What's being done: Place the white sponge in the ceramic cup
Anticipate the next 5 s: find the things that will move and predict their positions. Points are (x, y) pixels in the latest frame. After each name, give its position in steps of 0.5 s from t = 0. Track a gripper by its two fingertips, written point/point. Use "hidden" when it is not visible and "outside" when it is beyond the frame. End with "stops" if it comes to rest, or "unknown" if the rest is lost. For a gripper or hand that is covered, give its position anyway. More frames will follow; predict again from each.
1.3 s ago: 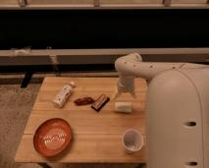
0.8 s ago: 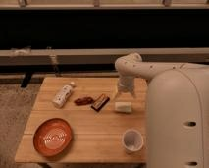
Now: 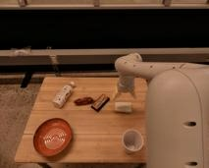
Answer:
robot's right gripper: (113, 100)/(133, 98) (113, 100)/(133, 98) (113, 100)/(133, 98) (114, 102)/(132, 95) (114, 104)/(129, 94) (115, 107)/(128, 96) (114, 112)/(126, 101) (113, 113)/(125, 103) (118, 110)/(122, 105) (119, 107)/(120, 106) (115, 107)/(116, 106)

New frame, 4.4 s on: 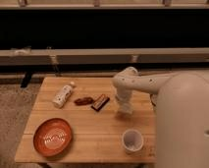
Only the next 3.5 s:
white sponge: (125, 109) (123, 110) (122, 112) (126, 117) (130, 128) (131, 135) (132, 137) (134, 138)
robot's right gripper: (120, 107)/(120, 106) (116, 107)/(117, 106) (114, 106)/(115, 106) (122, 112)/(124, 112) (125, 121)/(127, 121) (122, 129)/(128, 128) (118, 131)/(136, 127) (119, 130)/(140, 126)

